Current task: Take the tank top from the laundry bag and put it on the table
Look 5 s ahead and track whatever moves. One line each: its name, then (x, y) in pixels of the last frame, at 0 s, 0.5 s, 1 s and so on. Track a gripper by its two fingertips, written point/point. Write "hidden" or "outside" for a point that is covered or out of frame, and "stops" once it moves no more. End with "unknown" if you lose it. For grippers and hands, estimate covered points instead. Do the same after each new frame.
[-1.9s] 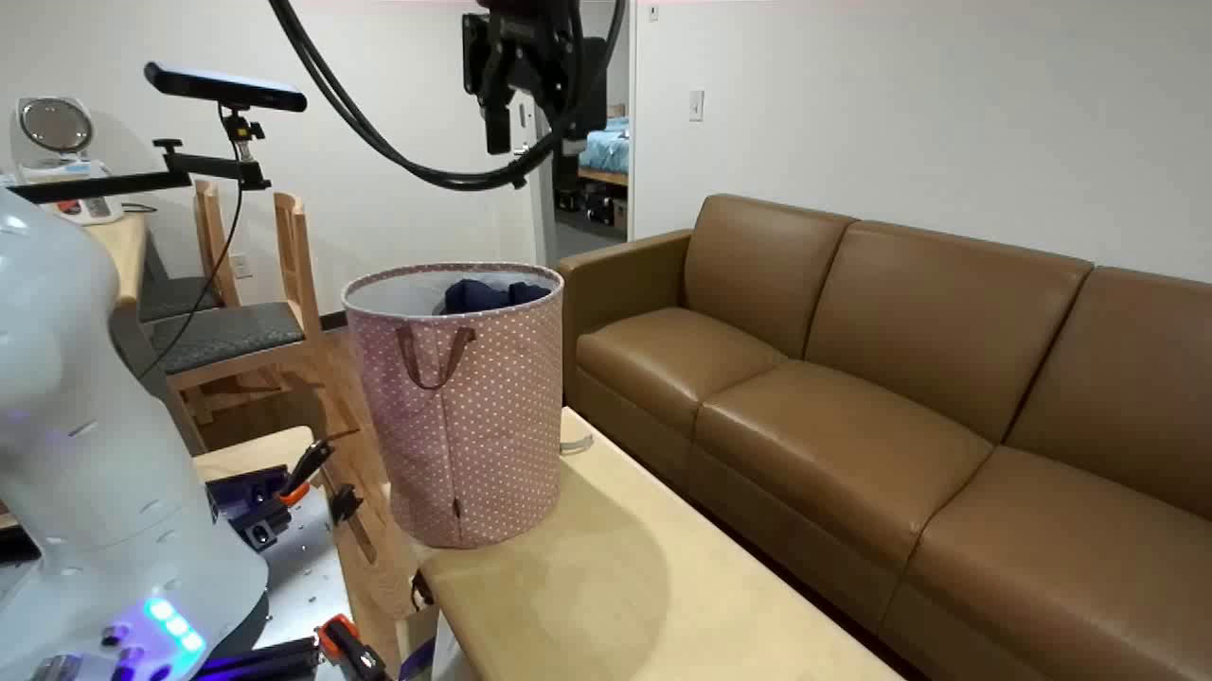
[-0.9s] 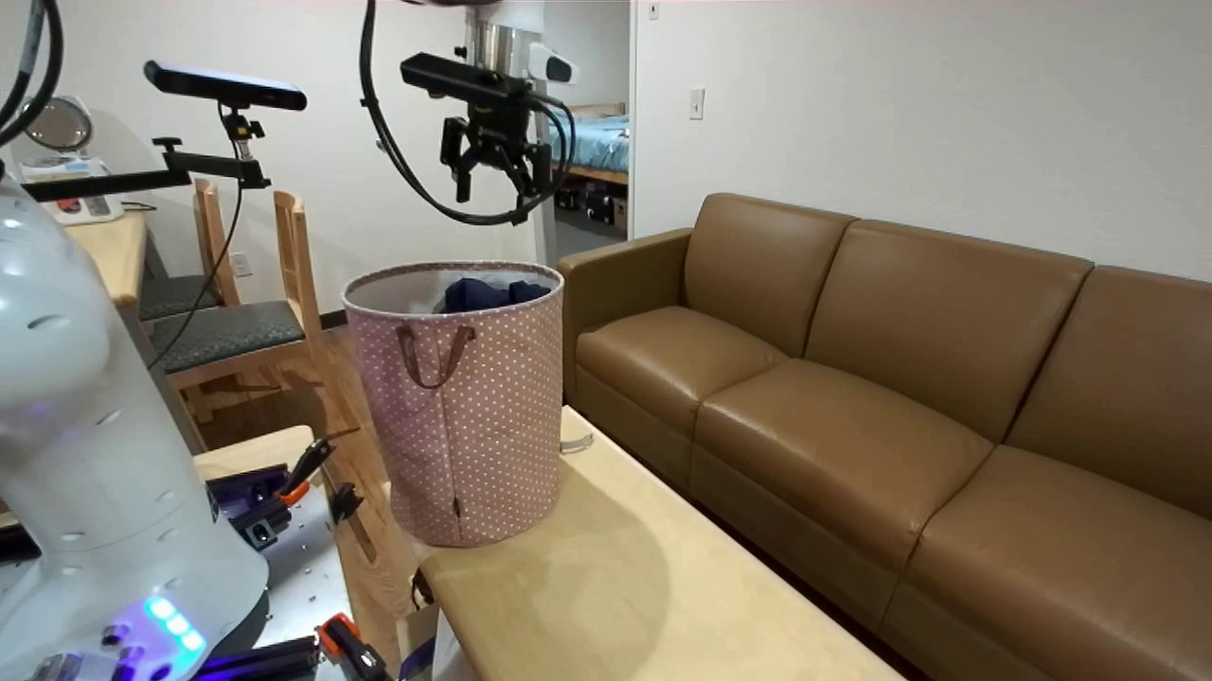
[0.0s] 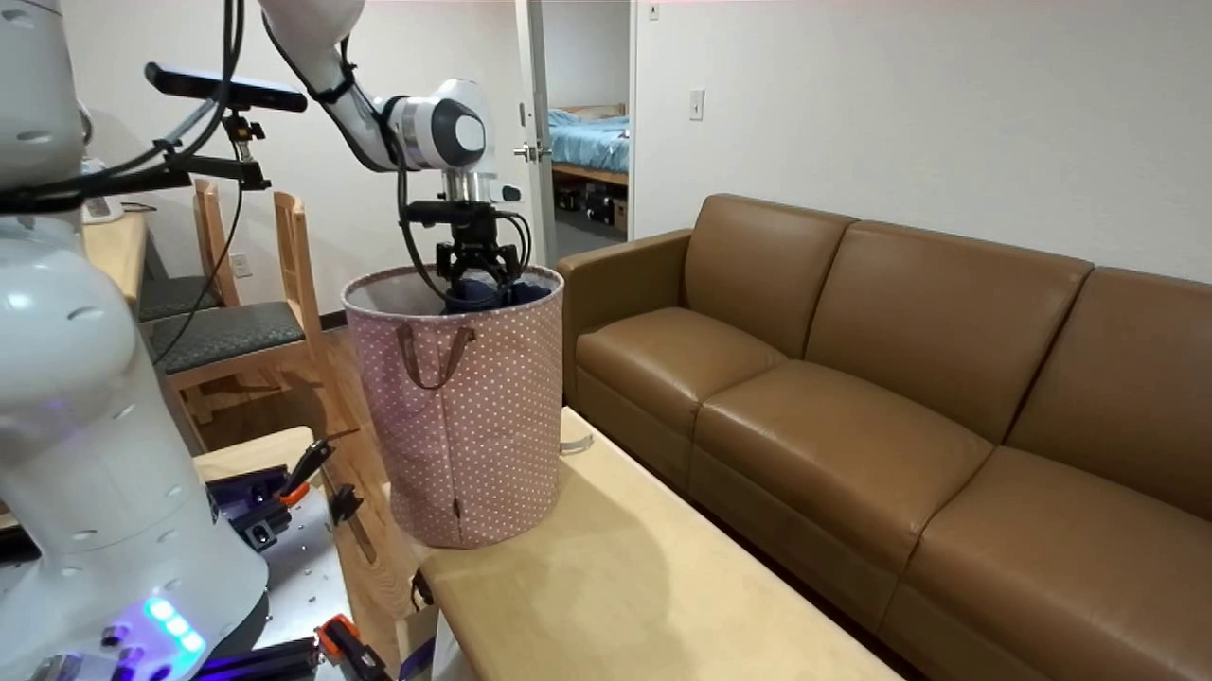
navy blue tank top: (494, 308) (495, 310) (496, 312) (503, 317) (496, 305) (489, 290) (483, 268) (486, 272) (494, 296) (503, 321) (549, 346)
gripper: (502, 305)/(461, 302) (520, 297)/(478, 303) (525, 306)/(482, 315) (522, 330)/(499, 334) (500, 314)/(494, 314) (491, 269)/(485, 269) (484, 227)/(478, 226) (463, 204)/(458, 203) (470, 242)/(466, 240) (493, 281)/(491, 278) (539, 293)/(537, 289)

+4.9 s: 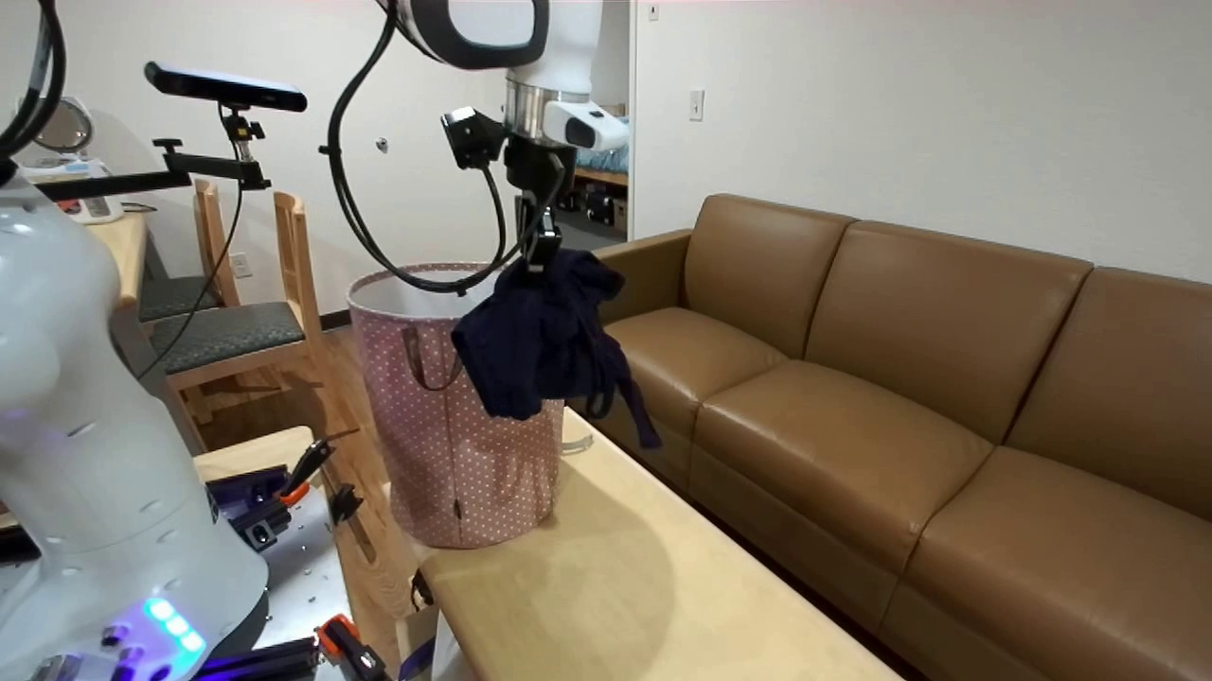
navy blue tank top: (543, 337) (564, 371) (570, 412) (555, 458) (557, 483) (564, 502) (599, 513) (635, 523) (637, 544) (639, 564) (640, 572)
gripper: (530, 287)/(529, 284) (557, 325)/(556, 321) (570, 368)/(569, 363) (555, 413)/(554, 408) (543, 457)/(543, 452) (559, 457)/(559, 452) (570, 462)/(570, 458) (619, 481)/(618, 477) (618, 520)/(616, 516) (627, 536)/(624, 532) (631, 536)/(622, 526)

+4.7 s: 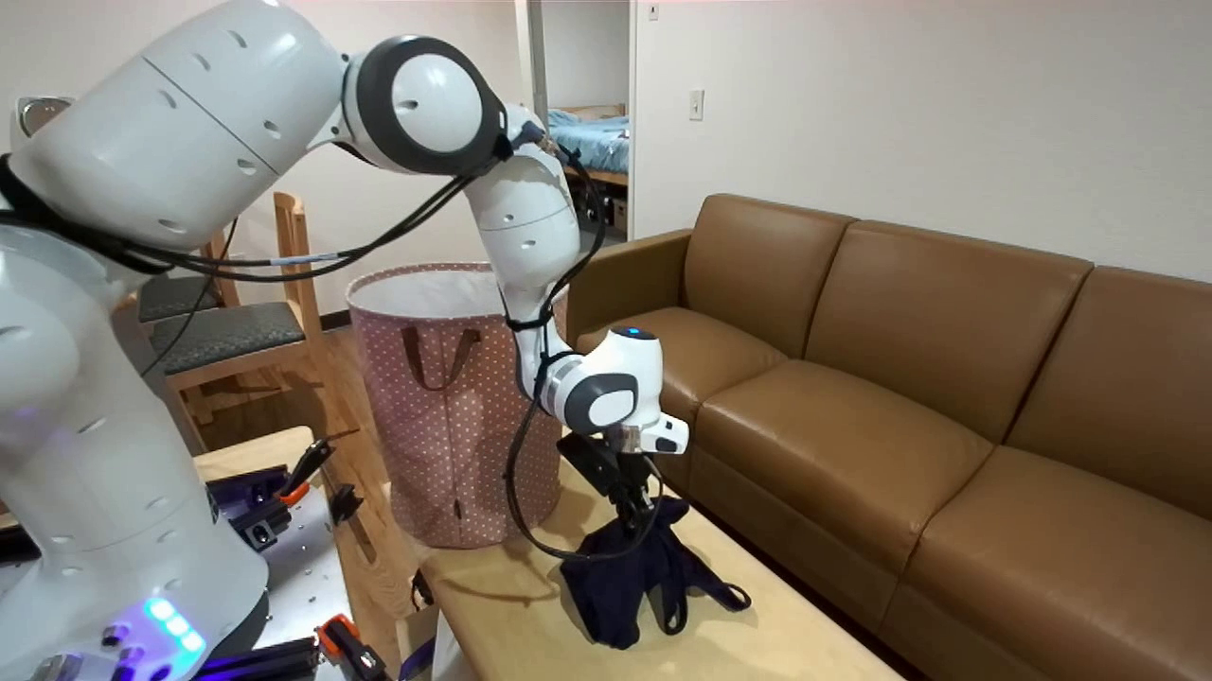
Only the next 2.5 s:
gripper: (629, 535)/(626, 532) (631, 543)/(617, 527) (654, 522)/(624, 490) (677, 424)/(635, 402) (651, 273)/(610, 261) (625, 246)/(588, 235)

